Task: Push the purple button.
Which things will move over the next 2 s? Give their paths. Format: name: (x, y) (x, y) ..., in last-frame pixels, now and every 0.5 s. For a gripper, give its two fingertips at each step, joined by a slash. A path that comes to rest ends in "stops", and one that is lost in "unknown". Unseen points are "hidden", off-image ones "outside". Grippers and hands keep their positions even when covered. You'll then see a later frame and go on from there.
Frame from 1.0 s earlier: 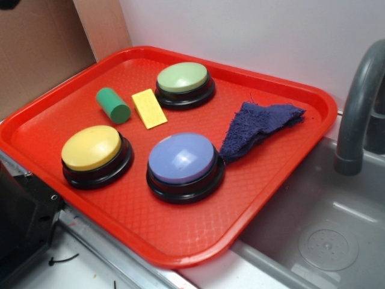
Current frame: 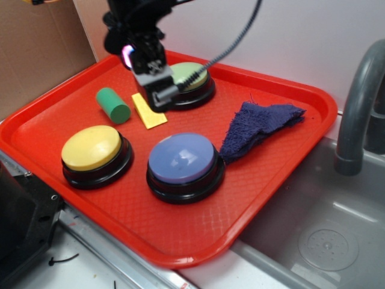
robot's right gripper: (144, 69)/(166, 99) (181, 123)/(200, 156) (196, 141)/(214, 173) (177, 116)/(195, 149) (174, 86)/(194, 119)

